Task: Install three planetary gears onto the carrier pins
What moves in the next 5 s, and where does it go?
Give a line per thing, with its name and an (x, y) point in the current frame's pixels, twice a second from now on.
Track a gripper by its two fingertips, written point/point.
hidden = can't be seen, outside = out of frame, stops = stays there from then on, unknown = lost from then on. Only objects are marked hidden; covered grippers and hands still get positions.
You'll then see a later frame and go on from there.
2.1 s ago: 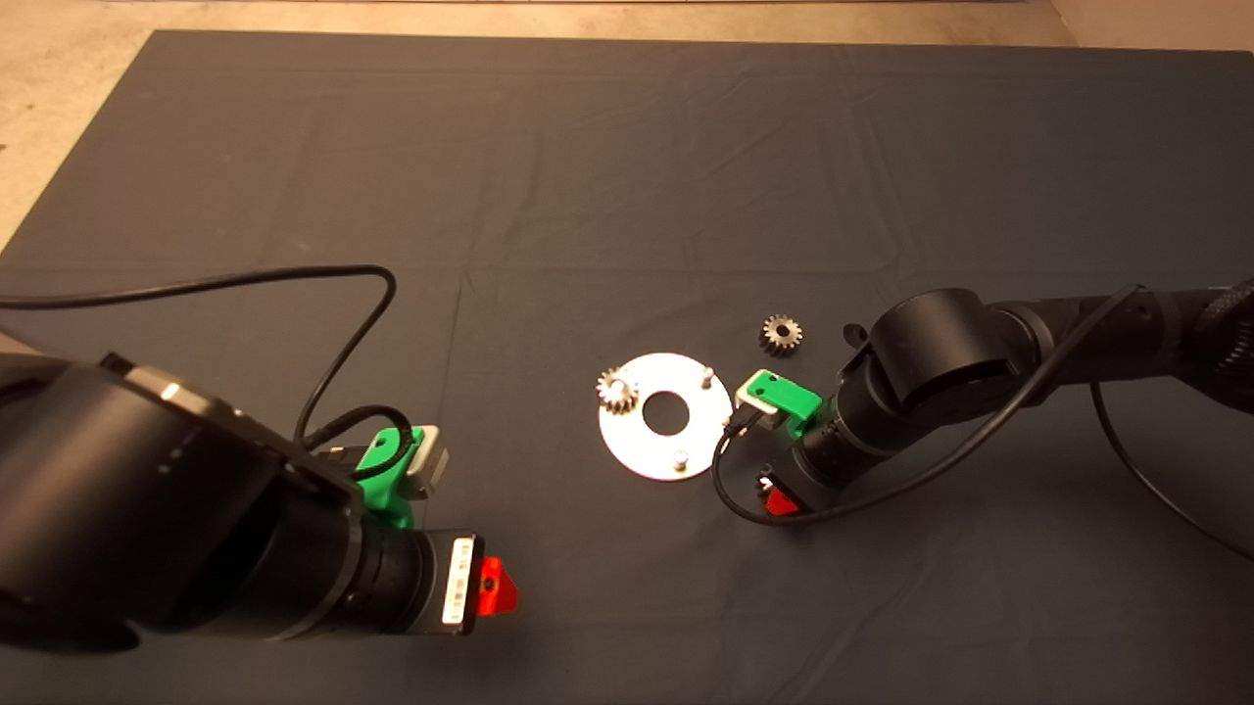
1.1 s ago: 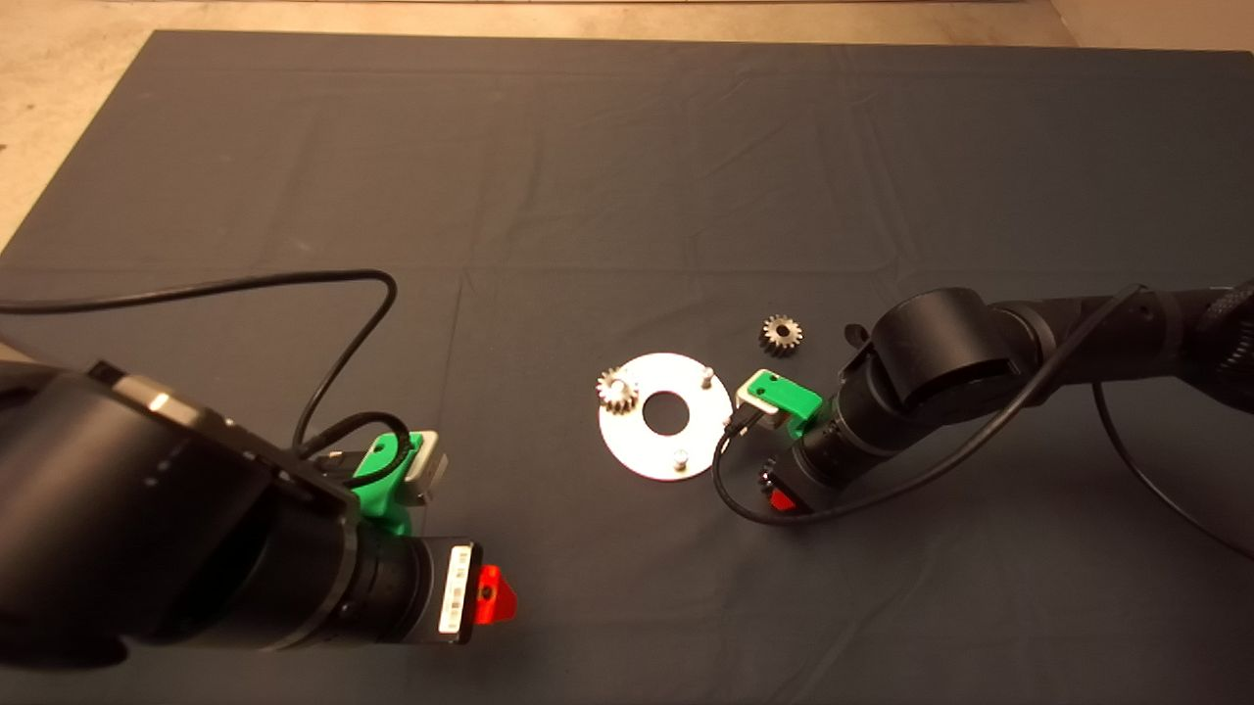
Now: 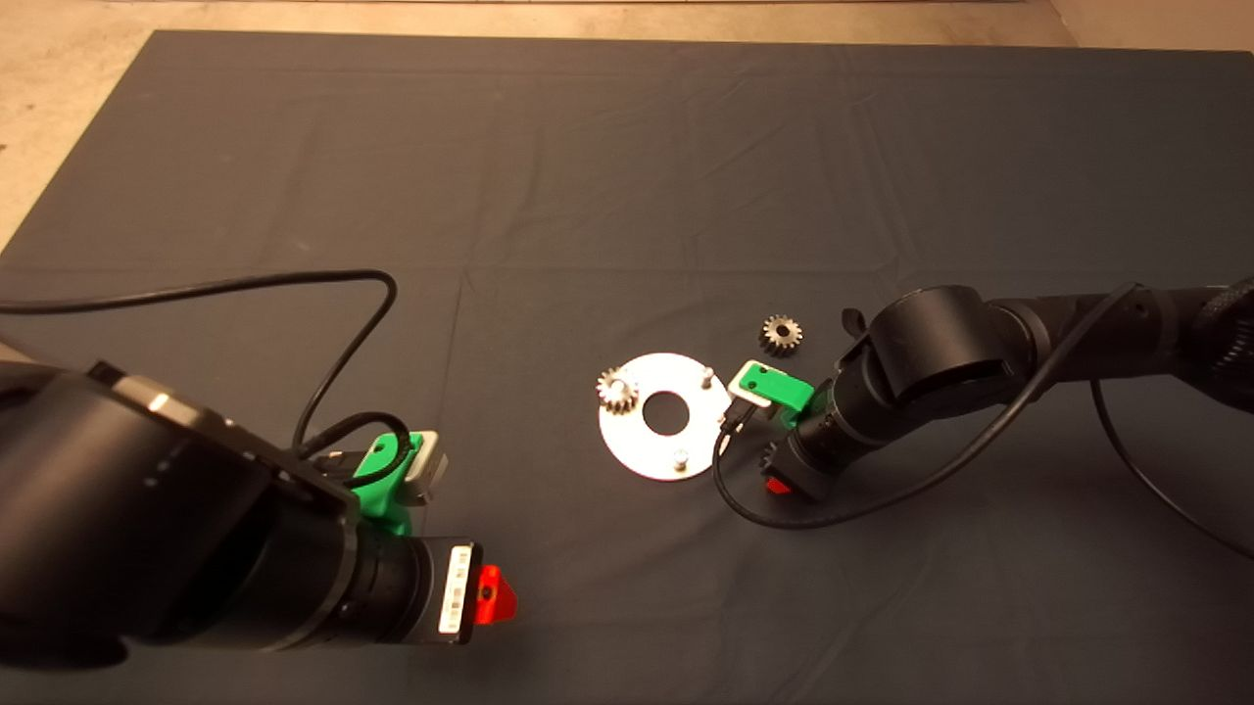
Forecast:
small silver gear: (778, 464) (778, 462) (778, 460) (771, 458) (763, 457) (743, 446) (721, 434) hidden hidden hidden hidden
robot's right gripper: (774, 479)/(794, 450) (774, 477)/(793, 448) (775, 475)/(793, 448) (776, 476)/(792, 450) (762, 477)/(778, 451) (730, 456)/(747, 430) (713, 443)/(730, 416) (693, 459)/(709, 429) (677, 470)/(691, 439) (674, 475)/(689, 444) (675, 482)/(689, 450)

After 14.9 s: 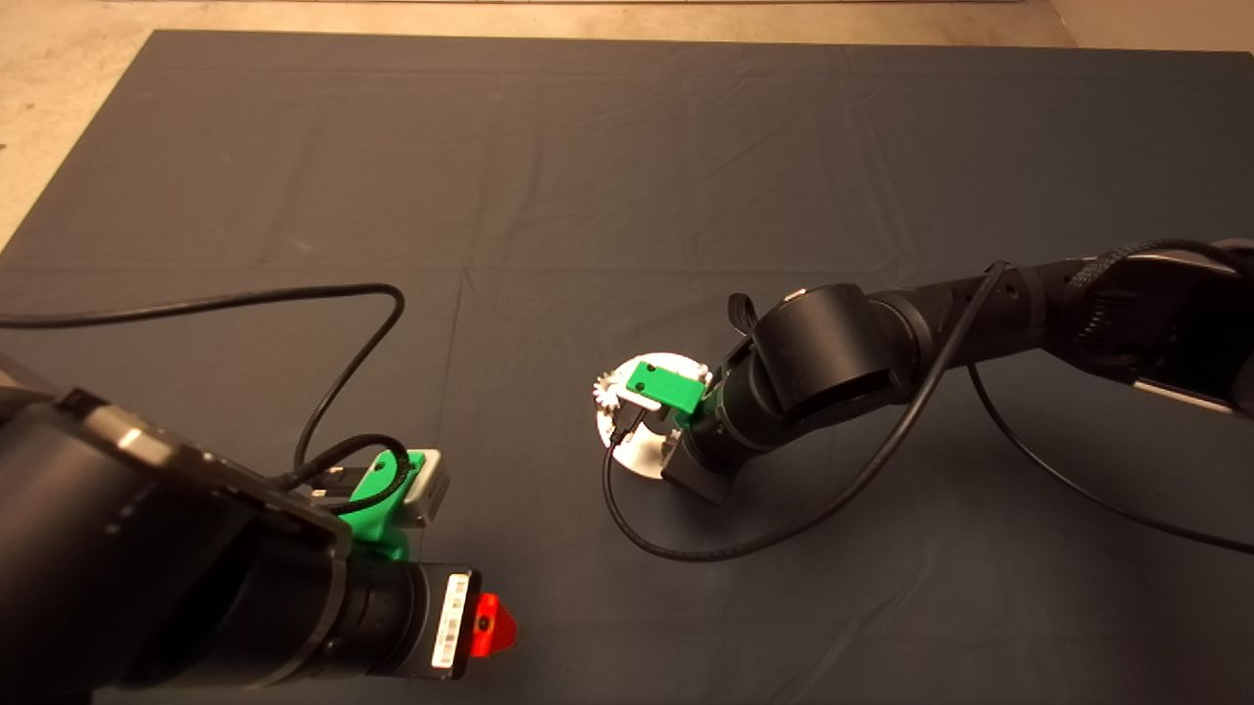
robot's left gripper: (382, 637)/(498, 636) (382, 637)/(498, 636) (383, 650)/(499, 650) (384, 652)/(499, 651) (387, 655)/(503, 656) (396, 658)/(512, 661) (428, 674)/(546, 679) (437, 693)/(557, 700) (441, 701)/outside outside outside
robot's right gripper: (677, 478)/(692, 450) (677, 478)/(692, 450) (677, 479)/(693, 449) (688, 494)/(704, 461) (697, 471)/(719, 427) (712, 405)/(747, 364) (732, 364)/(782, 333) (733, 350)/(792, 317) (749, 332)/(812, 307) (766, 354)/(832, 338) (761, 366)/(827, 351)

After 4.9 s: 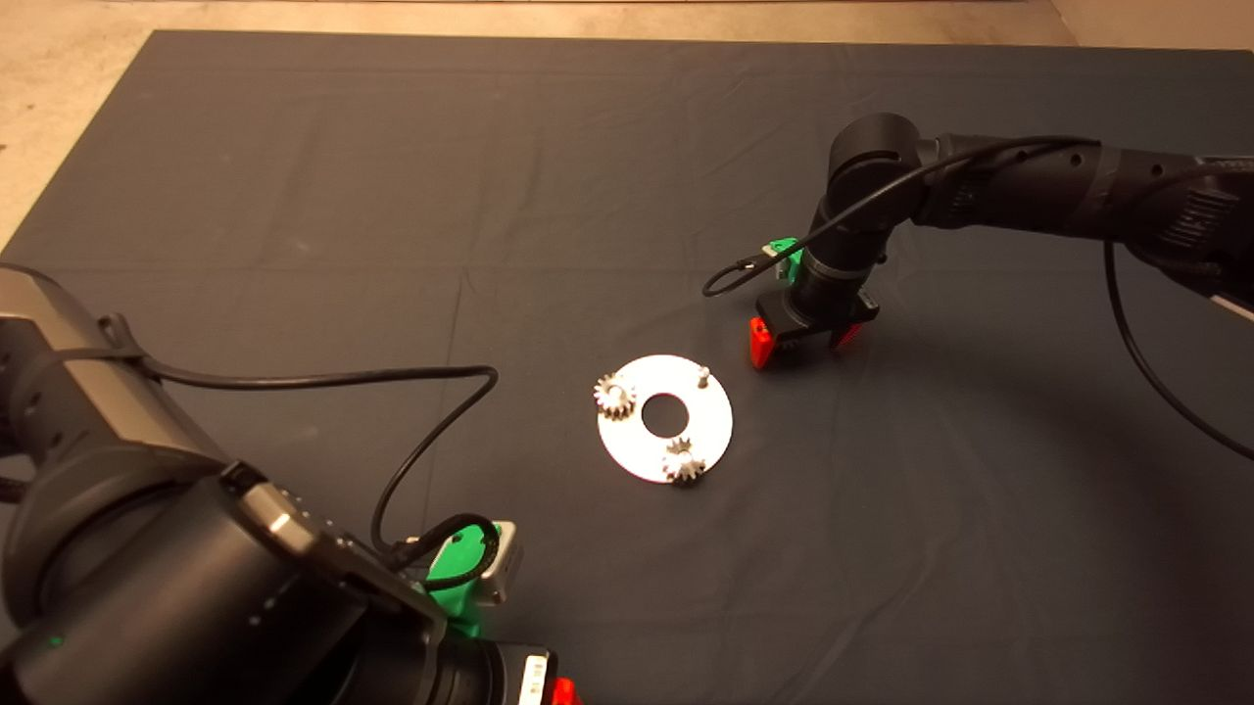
robot's right gripper: (762, 366)/(828, 351) (741, 368)/(805, 348) (740, 367)/(802, 346) (744, 356)/(805, 335) (747, 352)/(801, 332) (752, 350)/(797, 333) (755, 348)/(792, 335) (758, 347)/(789, 336) (760, 347)/(788, 336) (760, 347)/(787, 336) (749, 348)/(775, 336)

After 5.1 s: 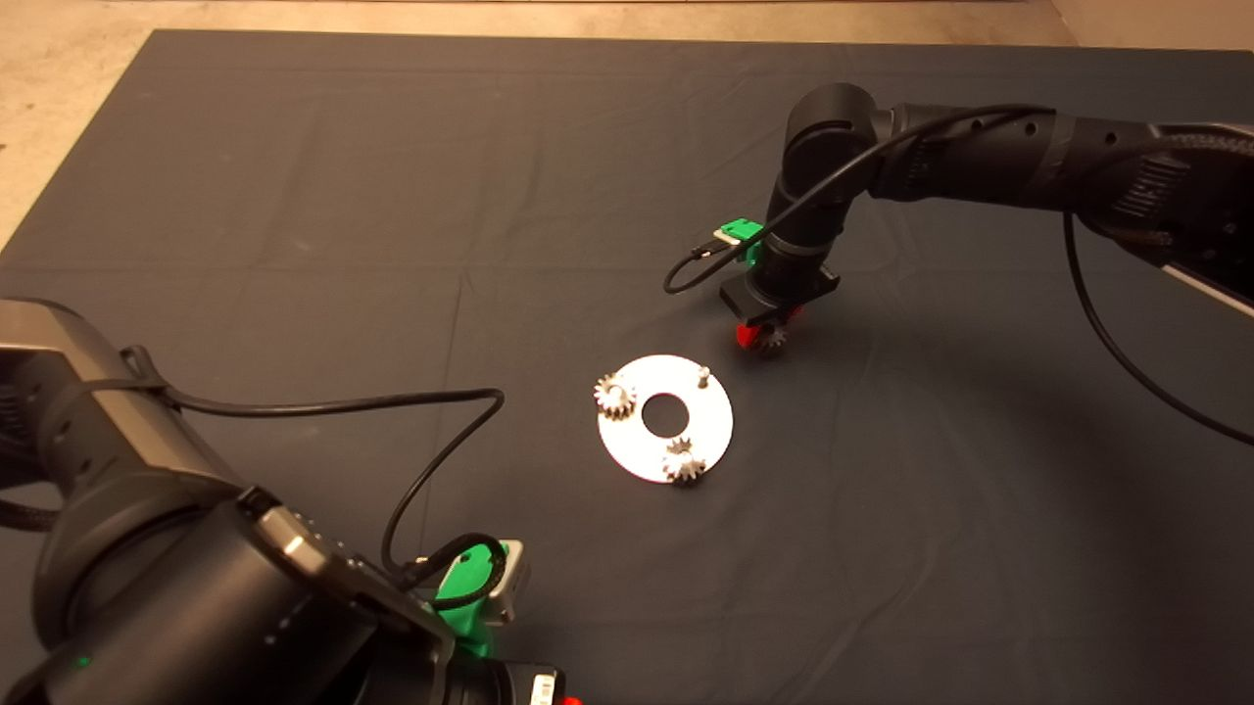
small silver gear: (770, 333) (733, 323) (713, 329) (706, 340) (701, 352) (698, 365) (696, 378) (696, 381) (697, 377) (698, 372) (699, 366)
robot's right gripper: (747, 345)/(774, 333) (713, 335)/(739, 321) (694, 337)/(720, 324) (686, 348)/(713, 334) (683, 354)/(709, 339) (678, 363)/(704, 347) (675, 386)/(700, 369) (676, 388)/(701, 371) (676, 384)/(700, 367) (676, 376)/(700, 359) (681, 372)/(705, 354)

